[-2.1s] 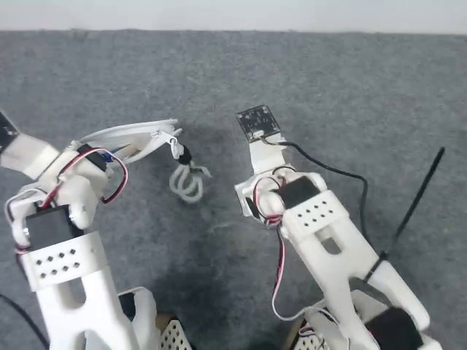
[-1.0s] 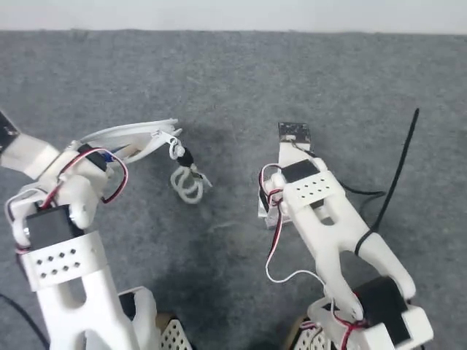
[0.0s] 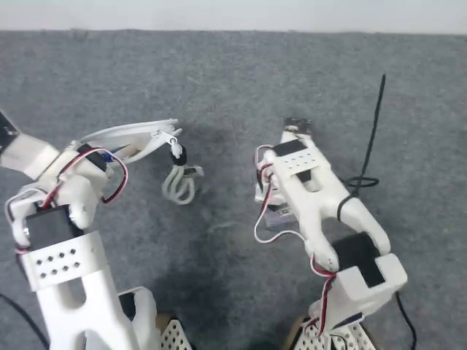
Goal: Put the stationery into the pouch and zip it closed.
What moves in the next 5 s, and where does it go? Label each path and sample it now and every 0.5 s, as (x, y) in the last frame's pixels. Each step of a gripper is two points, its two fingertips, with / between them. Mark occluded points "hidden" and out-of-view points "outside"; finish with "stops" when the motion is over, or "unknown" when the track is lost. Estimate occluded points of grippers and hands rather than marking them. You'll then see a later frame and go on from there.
white mesh zipper pouch: (125, 142) (125, 142) (125, 142) (125, 142) (125, 142) (136, 141) (150, 142) stops
lilac and green rectangular eraser: (295, 211) (289, 207) (283, 203) (285, 201) (287, 199) (276, 211) (264, 208) (252, 217) (242, 205) (232, 192) (221, 189)
blue pen: (107, 155) (107, 155) (107, 155) (107, 155) (107, 155) (118, 152) (133, 151) stops
left gripper: (102, 155)/(107, 157) (102, 155)/(107, 157) (102, 155)/(107, 157) (102, 155)/(107, 157) (102, 155)/(107, 157) (110, 152)/(115, 155) (122, 150)/(126, 152) stops
right gripper: (271, 208)/(296, 203) (273, 208)/(293, 205) (275, 208)/(289, 206) (278, 207)/(292, 205) (279, 202)/(294, 200) (269, 214)/(285, 211) (252, 206)/(270, 195) (242, 214)/(260, 202) (236, 199)/(255, 187) (231, 183)/(251, 172) (218, 184)/(239, 170)

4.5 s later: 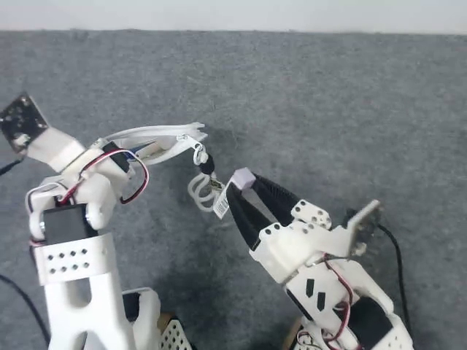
lilac and green rectangular eraser: (232, 192) (221, 189) (210, 186) (195, 179) (161, 159) (155, 150) (156, 145) (155, 145) (152, 148) (149, 150) (148, 151)
right gripper: (231, 183)/(251, 172) (218, 184)/(239, 170) (206, 185)/(228, 168) (189, 181)/(210, 163) (152, 161)/(169, 145) (147, 152)/(161, 137) (149, 147)/(162, 133) (149, 146)/(163, 131) (148, 149)/(164, 131) (147, 151)/(165, 131) (152, 160)/(169, 139)

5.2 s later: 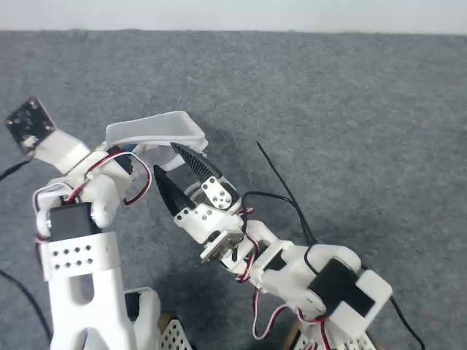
left gripper: (127, 153)/(131, 155) (125, 153)/(130, 155) (125, 153)/(130, 155) (125, 153)/(130, 155) (125, 153)/(130, 155) (125, 153)/(130, 155) (125, 153)/(130, 155) (125, 153)/(130, 155) (125, 153)/(130, 155) (127, 152)/(131, 154) (135, 148)/(141, 152)
right gripper: (155, 165)/(171, 143) (163, 172)/(180, 150) (167, 182)/(185, 160) (180, 188)/(199, 167) (198, 193)/(217, 172) (201, 189)/(218, 169) (197, 175)/(215, 157) (193, 167)/(211, 150) (199, 163)/(216, 148) (199, 171)/(209, 163) (198, 195)/(206, 186)

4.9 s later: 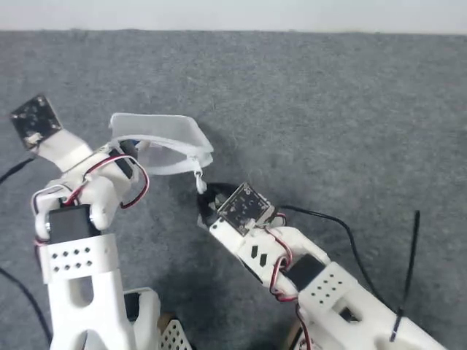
white mesh zipper pouch: (161, 143) (177, 144) (194, 145) (211, 146) (232, 155) (244, 153) (249, 151) (252, 150) (251, 151) (252, 141) (248, 138)
lilac and green rectangular eraser: (150, 151) hidden hidden hidden hidden (212, 156) (216, 153) (220, 153) (219, 154) (220, 152) (217, 150)
blue pen: (135, 143) hidden hidden hidden hidden (229, 148) (234, 146) (238, 145) (236, 146) (239, 141) (235, 140)
left gripper: (131, 148)/(135, 150) (154, 149)/(167, 157) (177, 150)/(200, 164) (201, 152)/(232, 171) (208, 141)/(252, 167) (181, 158)/(230, 188) (157, 180)/(203, 211) (177, 170)/(215, 199) (205, 168)/(237, 197) (228, 173)/(232, 179) (222, 170)/(226, 175)
right gripper: (198, 192)/(207, 184) (196, 205)/(203, 197) (194, 218)/(200, 210) (192, 230)/(197, 222) (206, 215)/(214, 207) (221, 202)/(229, 193) (229, 196)/(238, 187) (238, 192)/(247, 184) (234, 195)/(244, 186) (233, 192)/(244, 183) (252, 174)/(260, 168)

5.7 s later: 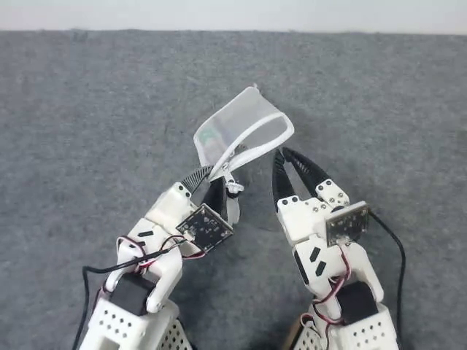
white mesh zipper pouch: (242, 133) (242, 133) (242, 133) (242, 133) (241, 132) (246, 135) (260, 146) (271, 155) stops
lilac and green rectangular eraser: (213, 147) (213, 147) (213, 147) (213, 147) (213, 147) (219, 150) (234, 158) (246, 163) stops
blue pen: (228, 139) (228, 139) (228, 139) (228, 139) (228, 139) (235, 138) (252, 138) (266, 138) stops
left gripper: (214, 166)/(218, 170) (214, 166)/(218, 170) (214, 166)/(218, 170) (214, 167)/(218, 170) (214, 167)/(218, 171) (214, 168)/(218, 171) (212, 169)/(216, 172) (203, 167)/(212, 171) (171, 156)/(204, 164) (162, 154)/(196, 159) (161, 150)/(196, 155)
right gripper: (278, 149)/(283, 147) (252, 170)/(263, 161) (227, 191)/(243, 174) (229, 187)/(243, 174) (240, 174)/(249, 164) (253, 161)/(263, 152) (270, 147)/(278, 142) (285, 142)/(291, 140) (291, 175)/(299, 173) (299, 215)/(315, 211) (305, 228)/(324, 225)

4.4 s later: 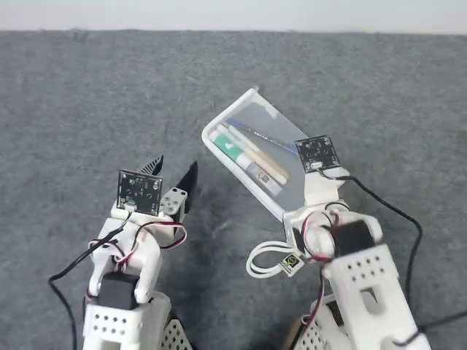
white mesh zipper pouch: (271, 155) (271, 155) (271, 155) (270, 155) (264, 145) (261, 139) (261, 138) (268, 150) (268, 162) (266, 166) (258, 146)
lilac and green rectangular eraser: (246, 163) (246, 163) (246, 163) (245, 162) (239, 154) (231, 149) (225, 149) (229, 168) (231, 177) (231, 181) (226, 171)
blue pen: (266, 138) (266, 138) (266, 138) (266, 138) (264, 131) (262, 131) (261, 133) (266, 147) (268, 159) (266, 162) (258, 144)
left gripper: (163, 155)/(196, 160) (161, 150)/(196, 155) (162, 150)/(196, 155) (162, 150)/(196, 155) (162, 151)/(197, 157) (158, 151)/(202, 159) (159, 155)/(211, 169) (181, 172)/(231, 199) (209, 173)/(250, 205) (229, 173)/(258, 201) (236, 169)/(243, 176)
right gripper: (298, 211)/(312, 208) (305, 227)/(325, 225) (304, 228)/(320, 227) (306, 219)/(317, 218) (305, 184)/(316, 181) (282, 168)/(293, 163) (262, 157)/(274, 152) (266, 160)/(279, 154) (259, 174)/(271, 166) (256, 182)/(268, 174) (260, 174)/(273, 168)

